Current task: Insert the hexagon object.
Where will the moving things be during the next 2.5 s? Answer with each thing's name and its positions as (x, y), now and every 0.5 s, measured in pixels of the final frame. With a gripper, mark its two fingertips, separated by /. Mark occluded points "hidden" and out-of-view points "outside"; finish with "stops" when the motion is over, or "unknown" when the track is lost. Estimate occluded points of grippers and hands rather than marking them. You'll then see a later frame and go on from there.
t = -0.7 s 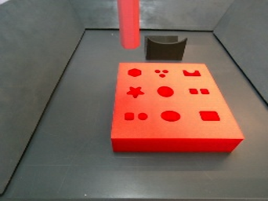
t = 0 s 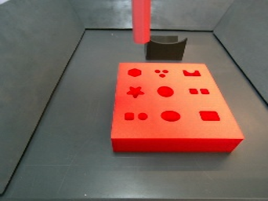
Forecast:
red hexagonal peg: (141, 6) (141, 6) (140, 14) (138, 27) (136, 40) (136, 54)
robot gripper: outside outside outside outside (127, 25)/(145, 30) (128, 39)/(145, 45)

